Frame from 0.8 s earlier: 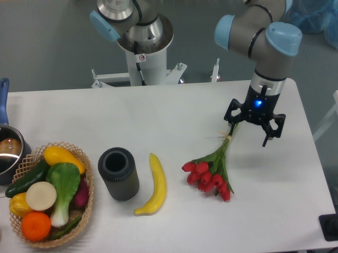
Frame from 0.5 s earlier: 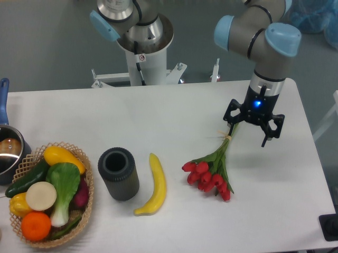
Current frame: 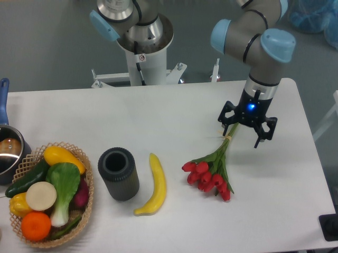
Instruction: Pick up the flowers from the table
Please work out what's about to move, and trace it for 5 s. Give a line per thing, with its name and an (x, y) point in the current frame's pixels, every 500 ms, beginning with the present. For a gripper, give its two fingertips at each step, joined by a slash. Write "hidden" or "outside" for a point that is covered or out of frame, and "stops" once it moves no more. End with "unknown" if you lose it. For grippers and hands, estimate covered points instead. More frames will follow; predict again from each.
red tulip bouquet: (213, 168) (213, 168) (213, 168) (213, 168) (213, 168) (213, 168) (213, 168) (212, 168) (212, 167) (214, 163) (218, 152)
gripper: (255, 145)/(226, 134) (244, 148)/(217, 137) (244, 156)/(218, 145) (233, 163)/(209, 151) (230, 165)/(207, 152) (228, 167)/(205, 153) (224, 166)/(206, 155) (221, 165)/(207, 157) (220, 164)/(208, 157) (223, 163)/(210, 156) (226, 152)/(210, 145)

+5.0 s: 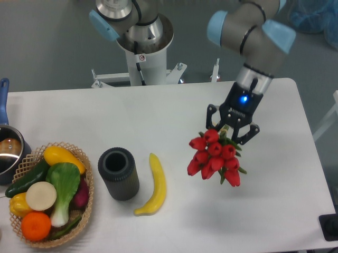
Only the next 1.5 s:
red tulip bouquet: (218, 152) (213, 130) (206, 123) (205, 124)
gripper: (226, 152)/(210, 145) (216, 138)/(198, 128) (210, 137)/(192, 126) (209, 138)/(191, 127)

